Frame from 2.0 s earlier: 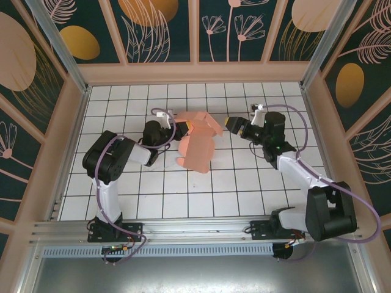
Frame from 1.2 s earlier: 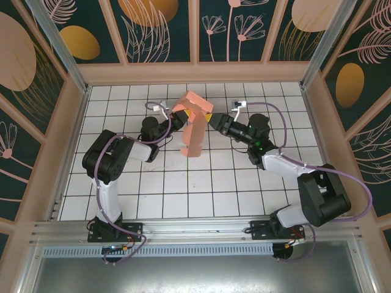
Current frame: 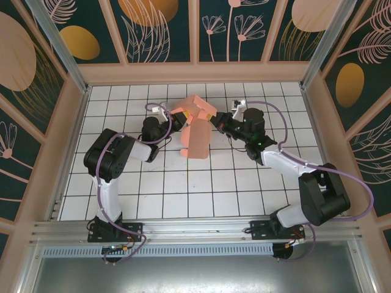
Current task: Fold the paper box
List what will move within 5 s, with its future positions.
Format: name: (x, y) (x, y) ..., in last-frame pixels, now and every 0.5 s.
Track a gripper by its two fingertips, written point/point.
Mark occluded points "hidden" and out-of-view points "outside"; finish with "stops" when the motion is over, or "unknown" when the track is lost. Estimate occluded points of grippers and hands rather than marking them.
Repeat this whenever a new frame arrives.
pink paper box: (196, 125) (196, 125) (192, 120) (187, 119) (186, 120) (186, 120) (186, 120) (186, 120) (186, 121) (186, 123) (190, 125)
robot's left gripper: (187, 114)/(187, 114) (187, 114)/(187, 114) (178, 114)/(178, 114) (164, 110)/(164, 109) (163, 114)/(163, 113) (162, 114)/(162, 114) (161, 114)/(162, 114) (161, 114)/(162, 114) (162, 114)/(162, 114) (162, 116)/(163, 116) (171, 115)/(171, 115)
robot's right gripper: (209, 116)/(209, 117) (208, 115)/(211, 118) (220, 107)/(228, 111) (187, 93)/(198, 94) (177, 93)/(187, 93) (180, 97)/(185, 97) (180, 98)/(186, 99) (182, 97)/(184, 97) (182, 97)/(183, 97) (188, 95)/(197, 97) (222, 93)/(229, 94)

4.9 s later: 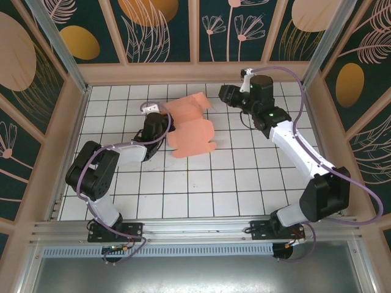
pink paper box: (189, 125) (191, 127) (193, 129) (195, 130) (197, 130) (198, 131) stops
robot's left gripper: (168, 116)/(168, 116) (177, 120)/(177, 119) (179, 117)/(179, 117) (179, 119)/(180, 119) (180, 120)/(180, 120) (179, 123)/(179, 123) stops
robot's right gripper: (220, 89)/(228, 91) (215, 103)/(220, 102) (207, 110)/(211, 109) (200, 112)/(205, 110) (202, 110)/(206, 108) (201, 109)/(204, 107) (203, 109)/(204, 109) (203, 110)/(204, 108) (202, 111)/(206, 108) (206, 110)/(208, 108) (206, 109)/(208, 107)

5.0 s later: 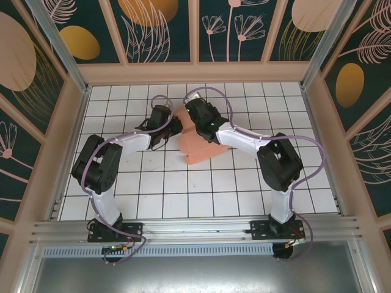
pink paper box: (200, 132) (199, 133) (200, 134) (200, 134) (201, 135) (202, 136) (202, 135) (201, 136) (193, 139) (177, 152) (166, 164)
robot's left gripper: (180, 126)/(180, 125) (180, 126)/(180, 125) (182, 124)/(182, 124) (183, 124)/(183, 124) (187, 125)/(187, 124) (188, 125)/(189, 124) (188, 124)/(189, 124) (188, 124)/(189, 124) (179, 123)/(179, 123) (163, 135)/(164, 135) (155, 144)/(162, 147)
robot's right gripper: (206, 109)/(208, 107) (204, 110)/(208, 107) (195, 113)/(209, 105) (205, 110)/(218, 103) (216, 119)/(225, 110) (209, 118)/(216, 112) (211, 117)/(215, 113) (208, 119)/(218, 111) (219, 118)/(231, 112) (220, 121)/(233, 115) (220, 122)/(232, 116)

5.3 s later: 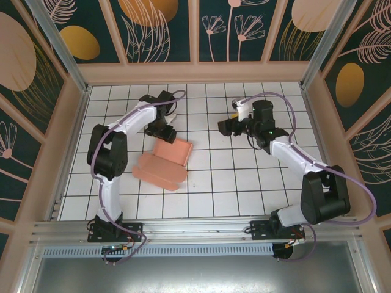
pink paper box: (165, 164) (162, 172) (162, 172) (162, 172) (164, 165) (169, 155) (173, 150) (172, 151) (174, 146) (182, 136) (189, 133)
robot's left gripper: (157, 137)/(169, 142) (161, 128)/(174, 132) (152, 118)/(170, 119) (121, 127)/(141, 121) (121, 125)/(141, 120) (118, 123)/(139, 117) (117, 123)/(138, 117) (115, 130)/(136, 125) (114, 133)/(135, 127) (115, 132)/(136, 126) (120, 138)/(140, 131)
robot's right gripper: (219, 123)/(231, 117) (208, 128)/(220, 121) (197, 136)/(208, 126) (162, 153)/(170, 139) (172, 141)/(182, 132) (187, 136)/(197, 131) (198, 136)/(206, 134) (187, 131)/(197, 127) (185, 129)/(193, 126) (210, 135)/(218, 133) (216, 133)/(227, 129)

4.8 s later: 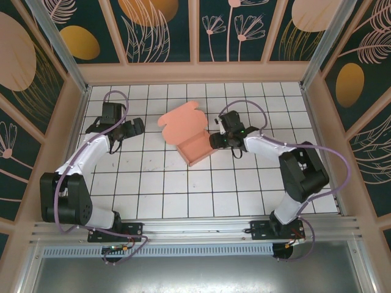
robot's left gripper: (118, 132)/(138, 126) (125, 148)/(143, 140) (129, 149)/(146, 141) (129, 150)/(147, 142) (129, 150)/(147, 142) (129, 149)/(147, 142) (130, 148)/(147, 141) (132, 147)/(148, 140) (139, 137)/(156, 133) (147, 108)/(164, 110) (145, 112)/(163, 116)
robot's right gripper: (214, 141)/(225, 138) (213, 134)/(220, 130) (214, 142)/(216, 141) (215, 142)/(217, 141) (216, 143)/(216, 142) (215, 143)/(216, 142) (209, 143)/(216, 139) (222, 126)/(230, 125) (214, 144)/(221, 142) (220, 130)/(231, 127) (207, 116)/(212, 114)

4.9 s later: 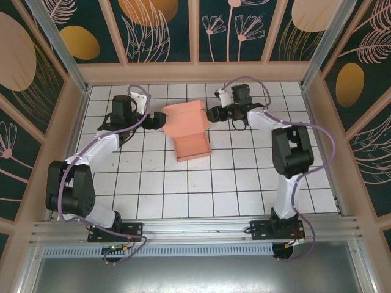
pink paper box: (188, 130) (189, 130) (194, 134) (197, 137) (196, 138) (195, 138) (194, 141) (194, 145) (193, 143) (192, 140) (192, 139)
robot's left gripper: (146, 112)/(164, 115) (144, 115)/(162, 121) (150, 116)/(163, 122) (163, 123)/(171, 131) (167, 124)/(173, 131) (164, 124)/(169, 131) (159, 119)/(168, 130) (168, 131)/(171, 137) (170, 140)/(170, 140) stops
robot's right gripper: (207, 115)/(215, 112) (207, 120)/(207, 120) (216, 121)/(216, 121) (216, 127)/(216, 127) (218, 127)/(218, 127) (217, 129)/(217, 129) (216, 130)/(216, 130) (215, 134)/(215, 134) (215, 134)/(215, 134) (213, 137)/(218, 129) (215, 125)/(222, 116)

